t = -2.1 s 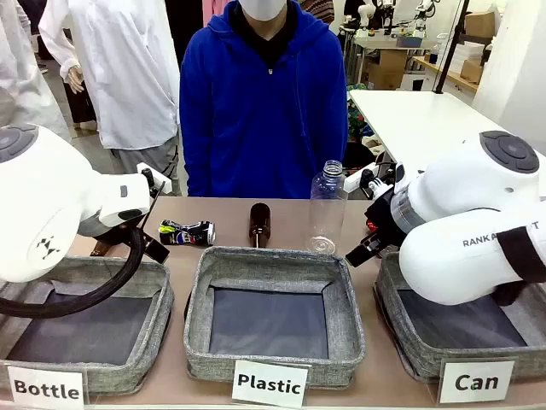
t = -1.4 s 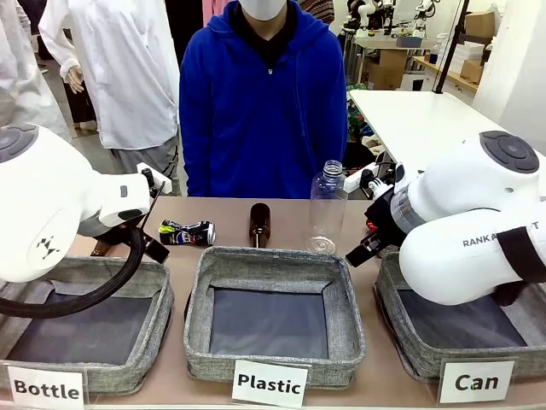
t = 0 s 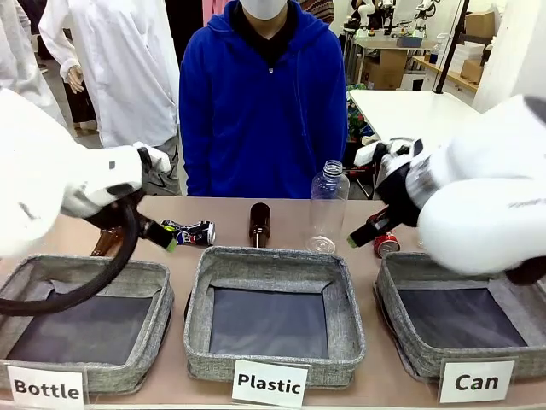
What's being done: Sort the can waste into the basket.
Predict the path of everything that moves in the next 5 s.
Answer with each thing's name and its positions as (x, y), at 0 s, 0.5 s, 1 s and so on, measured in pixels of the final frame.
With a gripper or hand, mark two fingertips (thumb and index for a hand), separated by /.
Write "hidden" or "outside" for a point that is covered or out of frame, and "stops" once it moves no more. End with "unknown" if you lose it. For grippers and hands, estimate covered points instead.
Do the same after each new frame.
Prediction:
brown glass bottle: (259, 227) (259, 227) (259, 227) (259, 227) (259, 227) (259, 227) (237, 217) (210, 205) (182, 203) (156, 242) (130, 280)
hand on the left: outside outside outside outside outside (245, 180)/(247, 191) (229, 178)/(225, 191) (208, 176)/(198, 191) (193, 173)/(178, 189) (196, 166)/(183, 179) (199, 159)/(188, 168)
robot's left gripper: (172, 245)/(141, 229) (54, 182)/(53, 187) outside outside outside outside outside outside outside outside outside
robot's right gripper: (382, 224)/(352, 240) (465, 210)/(450, 205) outside outside outside (496, 199)/(465, 185) (454, 195)/(414, 199) (444, 202)/(403, 207) (414, 215)/(376, 215) (399, 230)/(363, 229) (393, 234)/(359, 235)

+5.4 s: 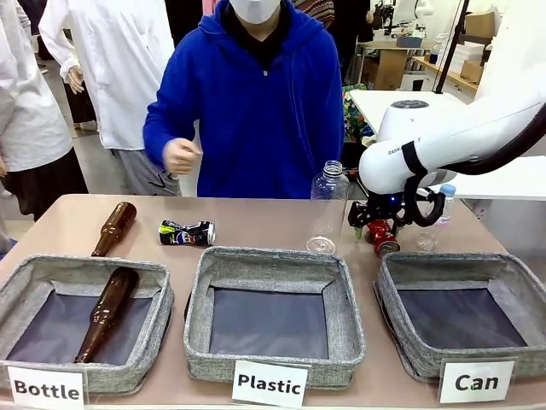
crushed red can: (382, 235) (379, 236) (387, 218) (397, 194) (428, 191) (479, 219) (511, 249) (489, 292) (438, 315) stops
small blue-capped water bottle: (436, 218) (436, 218) (436, 218) (436, 218) (436, 218) (436, 218) (436, 218) (413, 188) (337, 144) (272, 156) (263, 199)
hand on the left: (201, 153)/(193, 160) outside outside outside outside outside outside outside (235, 182)/(233, 191) (274, 166)/(277, 180) (258, 177)/(249, 205)
hand on the right: outside outside outside outside outside outside (413, 215)/(456, 214) (392, 188)/(427, 190) (325, 140)/(333, 155) (285, 150)/(280, 161) (291, 166)/(286, 178)
robot's right gripper: (392, 237)/(359, 237) (385, 240)/(364, 240) (381, 238)/(371, 237) (386, 219)/(376, 219) (422, 176)/(411, 178) (479, 244)/(480, 251) (514, 262)/(525, 274) (502, 246)/(529, 276) (500, 244)/(528, 278) (491, 223)/(511, 231) (484, 196)/(490, 164)

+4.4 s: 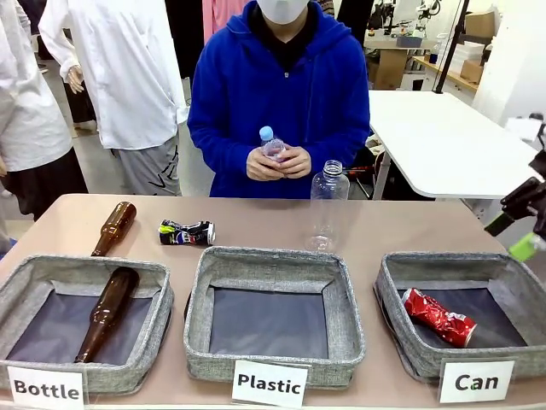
brown glass bottle: (114, 229) (114, 229) (114, 229) (114, 229) (114, 229) (114, 229) (114, 229) (113, 227) (109, 216) (103, 215) (93, 251)
small blue-capped water bottle: (274, 150) (266, 180) (252, 275) (245, 314) stops
hand on the left: (278, 164)/(283, 175) (259, 172)/(250, 202) (253, 197)/(244, 217) (240, 151)/(231, 159) (230, 171)/(224, 176) (232, 172)/(225, 177) (204, 173)/(195, 181) (176, 177)/(163, 187) (146, 195)/(121, 201) (126, 208)/(92, 211) (144, 200)/(119, 205)
hand on the right: (284, 146)/(279, 156) (291, 166)/(286, 179) (289, 168)/(288, 176) (307, 184)/(311, 196) outside outside outside outside outside outside outside
robot's left gripper: outside outside outside outside outside (23, 200)/(13, 218) (130, 208)/(94, 204) (134, 209)/(99, 204) (54, 187)/(29, 186) outside outside
robot's right gripper: (490, 232)/(511, 250) (487, 197)/(494, 169) stops

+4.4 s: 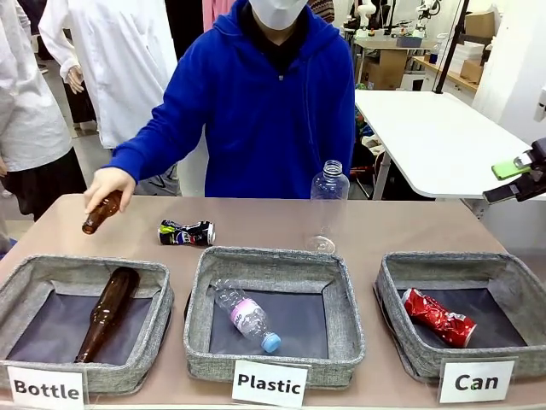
brown glass bottle: (105, 208) (95, 244) (85, 281) (78, 310) stops
hand on the left: (122, 209)/(87, 212) (141, 202)/(114, 206) (159, 194)/(141, 200) (196, 178)/(187, 185) outside outside outside outside outside outside outside
hand on the right: outside outside outside outside outside outside outside outside outside (321, 200)/(349, 220) (307, 210)/(333, 231)
robot's left gripper: outside outside outside outside (24, 170)/outside (147, 171)/(116, 155) (191, 210)/(168, 192) (182, 222)/(161, 207) (192, 215)/(179, 194) (205, 223)/(214, 199) (172, 237)/(187, 218)

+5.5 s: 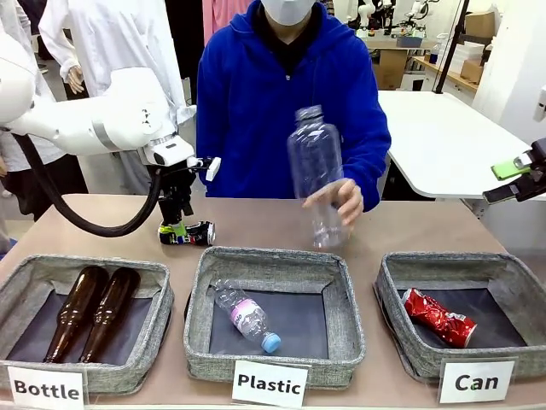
crushed black can: (187, 233) (187, 233) (187, 233) (187, 231) (145, 216) (108, 231) (89, 267) (157, 263) (329, 210) (393, 240) (457, 271)
large clear plastic bottle: (319, 178) (271, 289) stops
small blue-capped water bottle: (245, 314) (244, 316) (235, 321) stops
hand on the right: (304, 205)/(339, 212) (289, 269)/(295, 296) (312, 178)/(312, 190) (315, 183)/(317, 190) outside outside outside outside outside outside outside
robot's left gripper: (182, 235)/(191, 216) (187, 252)/(192, 234) (191, 246)/(192, 243) (190, 245)/(192, 237) (167, 218)/(169, 210) (101, 268)/(114, 254) (93, 289)/(107, 273) (170, 285)/(180, 268) (343, 234)/(345, 216) (441, 266)/(437, 250) (454, 294)/(454, 279)
robot's right gripper: (485, 199)/(493, 174) (485, 199)/(493, 174) (485, 199)/(493, 174) (485, 199)/(493, 174) (485, 199)/(493, 173) (485, 199)/(493, 173) (485, 199)/(493, 173) (515, 201)/(532, 172) outside outside outside

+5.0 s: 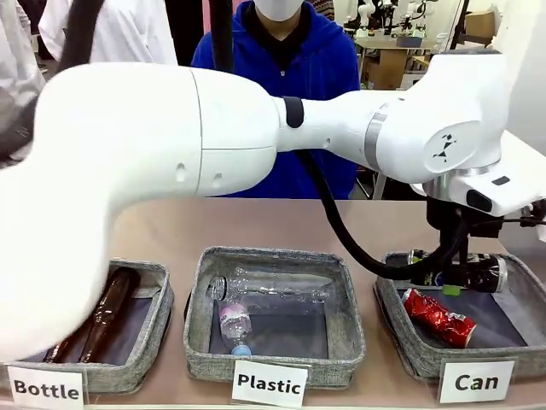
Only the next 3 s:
crushed black can: (457, 271) (449, 304) (444, 320) stops
crushed red can: (438, 318) (448, 312) (459, 307) (466, 304) stops
robot's left gripper: (454, 294)/(454, 279) (463, 302)/(473, 272) (462, 292)/(472, 262) (435, 245)/(437, 216) (298, 206)/(294, 182) (117, 241)/(110, 229) (44, 208)/(52, 216)
robot's right gripper: outside outside outside outside outside (418, 239)/(417, 217) (423, 212)/(427, 171)

